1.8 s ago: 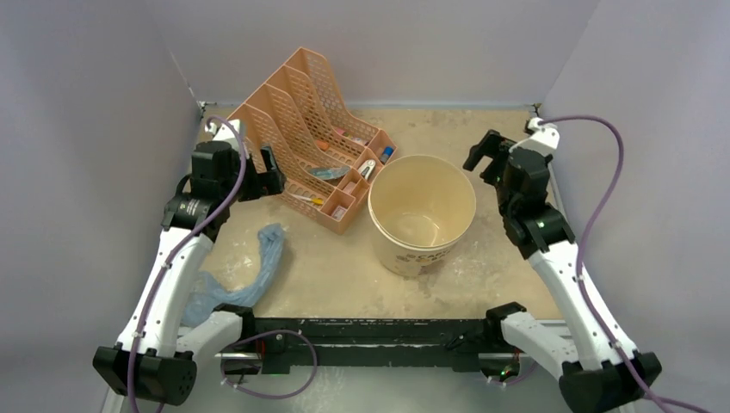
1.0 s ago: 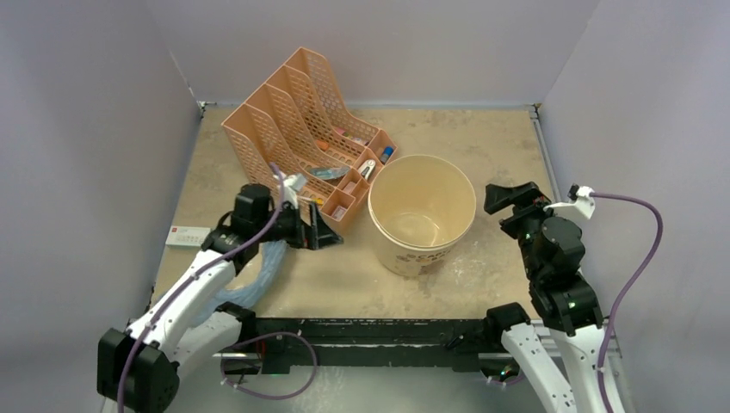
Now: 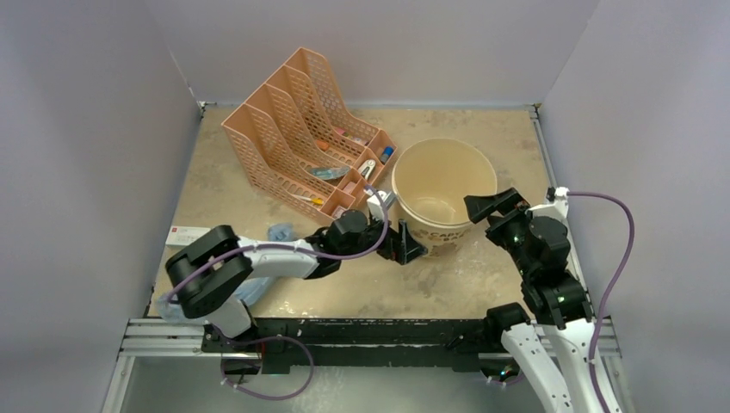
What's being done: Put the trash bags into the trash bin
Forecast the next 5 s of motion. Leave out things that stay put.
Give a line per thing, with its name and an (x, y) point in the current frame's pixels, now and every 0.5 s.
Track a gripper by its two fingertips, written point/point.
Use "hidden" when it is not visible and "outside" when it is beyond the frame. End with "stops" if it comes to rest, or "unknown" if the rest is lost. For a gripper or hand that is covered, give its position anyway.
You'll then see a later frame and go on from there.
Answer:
blue plastic trash bag: (226, 285) (226, 286) (227, 286) (228, 286) (230, 285) (232, 284) (234, 283) (243, 281) (252, 279) (278, 270) (306, 249)
cream trash bin: (444, 196) (456, 175) (456, 175) (456, 175) (456, 175) (456, 175) (454, 169) (450, 156) (445, 142) (443, 135) (443, 135)
orange desk organizer: (308, 140) (308, 140) (299, 130) (290, 119) (283, 115) stops
robot's left gripper: (405, 237)/(426, 248) (400, 208)/(422, 213) (372, 214)/(398, 219) (325, 188)/(351, 184) (295, 189)/(319, 180) (296, 211)/(321, 205) (279, 235)/(309, 224) (272, 249)/(302, 233) (287, 262)/(302, 254) (329, 245)/(330, 245) (357, 211)/(377, 210)
robot's right gripper: (468, 197)/(489, 215) (451, 198)/(475, 210) (443, 197)/(467, 209) (443, 198)/(467, 209) (441, 198)/(466, 207) (440, 199)/(465, 207) (438, 199)/(463, 207) (437, 198)/(462, 206) (431, 177)/(455, 187) (424, 170)/(450, 177) (428, 194)/(452, 197)

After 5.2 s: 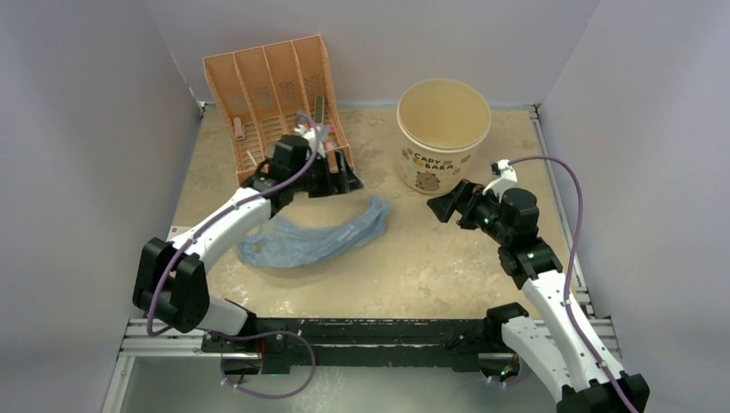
blue plastic trash bag: (313, 241) (313, 241) (313, 244) (313, 247) (316, 252) (334, 261) (346, 274) (348, 277) (348, 282) (362, 292) (369, 293)
robot's left gripper: (337, 188)/(361, 185) (291, 182)/(318, 173) (251, 185)/(279, 171) (318, 190)/(341, 194) (320, 237)/(343, 242) (347, 251)/(349, 251) (356, 255)/(364, 248) (348, 228)/(365, 233) (361, 267)/(373, 274) (381, 274)/(382, 274) (384, 267)/(384, 267)
robot's right gripper: (430, 200)/(455, 204) (430, 206)/(455, 210) (429, 208)/(454, 213) (423, 208)/(446, 214) (434, 153)/(458, 165) (427, 173)/(452, 179) (421, 216)/(439, 226) (414, 230)/(429, 241) (415, 244)/(421, 248) (405, 213)/(406, 213) (409, 207)/(423, 211)

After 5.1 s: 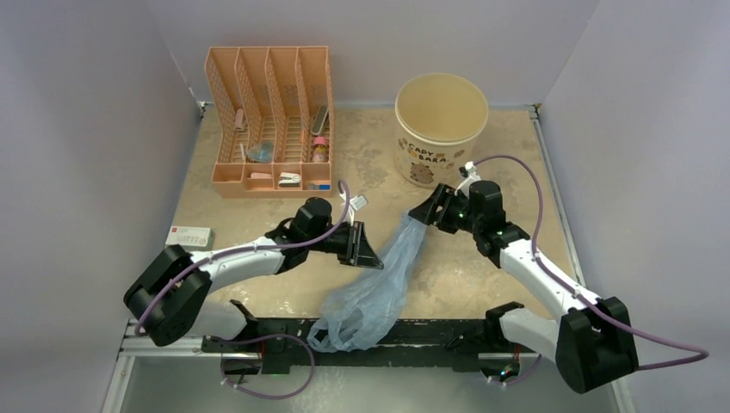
blue plastic trash bag: (370, 292) (367, 286) (368, 262) (405, 246) (388, 293) (383, 286) (383, 288) (379, 297) (371, 317) (369, 321) (366, 330)
robot's left gripper: (381, 265)/(383, 265) (355, 258)/(370, 262) (348, 248)/(367, 254) (347, 239)/(364, 248) (327, 236)/(350, 240) (335, 237)/(356, 231) (350, 231)/(363, 226) (354, 239)/(355, 239) (360, 254)/(360, 255) (365, 256)/(365, 256) (364, 260)/(364, 260)
robot's right gripper: (410, 212)/(425, 217) (405, 225)/(409, 226) (395, 199)/(395, 199) (428, 177)/(428, 177) (361, 222)/(368, 220) (389, 207)/(409, 206) (389, 241)/(402, 242) (378, 239)/(389, 239) (395, 230)/(410, 237) (391, 237)/(404, 242) (381, 254)/(385, 255)

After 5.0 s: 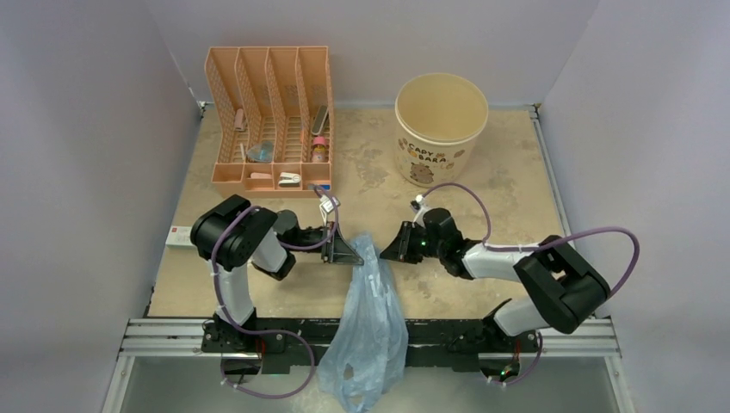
blue plastic trash bag: (366, 331) (384, 299) (383, 285) (378, 292) (382, 296) (382, 300) (377, 305) (380, 313) (374, 305) (364, 294) (362, 294)
robot's left gripper: (364, 260)/(364, 260) (359, 245)/(359, 246) (338, 243)/(339, 243) (336, 245)/(337, 245) (342, 246)/(343, 247) (338, 241)/(344, 242) (322, 234)/(333, 230) (339, 253)/(344, 248) (350, 237)/(351, 237) (328, 224)/(328, 224) (326, 226)/(327, 226)
robot's right gripper: (381, 254)/(383, 254) (410, 225)/(410, 225) (427, 220)/(427, 220) (408, 232)/(419, 234) (400, 223)/(416, 223) (409, 236)/(409, 236) (394, 234)/(394, 234) (388, 234)/(388, 234) (387, 230)/(387, 230) (415, 209)/(415, 209) (398, 217)/(412, 217)

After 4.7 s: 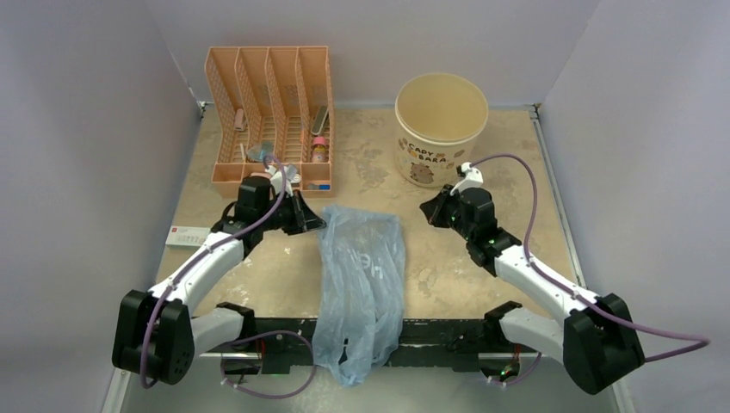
blue plastic trash bag: (360, 292) (364, 295) (380, 285) (383, 280) (381, 268) (380, 256) (381, 257) (382, 259) (382, 259) (379, 257) (376, 254)
robot's left gripper: (324, 223)/(325, 223) (326, 231)/(327, 230) (316, 231)/(319, 230) (325, 235)/(332, 234) (342, 243)/(343, 243) (325, 221)/(327, 221) (317, 227)/(330, 227) (333, 254)/(342, 256) (342, 285)/(351, 288) (349, 298)/(361, 304) (353, 287)/(373, 295)
robot's right gripper: (421, 205)/(421, 205) (394, 232)/(404, 232) (416, 211)/(416, 211) (414, 214)/(414, 214) (414, 213)/(414, 213) (426, 193)/(428, 193) (431, 175)/(451, 180) (428, 150)/(447, 159) (423, 182)/(441, 187) (403, 246)/(413, 247) (407, 233)/(407, 233)

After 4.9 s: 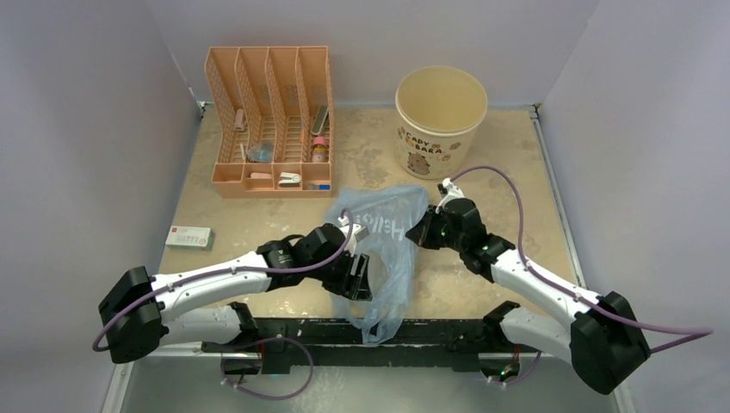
blue plastic trash bag: (376, 254) (374, 253) (374, 248) (379, 239) (378, 251) (378, 252) (378, 253) (382, 254) (389, 255) stops
robot's left gripper: (354, 289)/(371, 297) (355, 262)/(379, 271) (341, 254)/(342, 254) (328, 246)/(329, 247) (332, 262)/(333, 263) (331, 266)/(333, 266) (336, 269)/(337, 270) (321, 263)/(336, 273) (340, 283)/(351, 295) (350, 281)/(357, 292) (351, 286)/(351, 286)
robot's right gripper: (407, 233)/(407, 233) (405, 235)/(405, 235) (411, 231)/(411, 231) (422, 216)/(425, 216) (403, 217)/(418, 206) (362, 257)/(370, 231) (348, 262)/(348, 246) (350, 240)/(350, 240) (347, 227)/(347, 227) (347, 229)/(347, 229) (353, 231)/(369, 226)

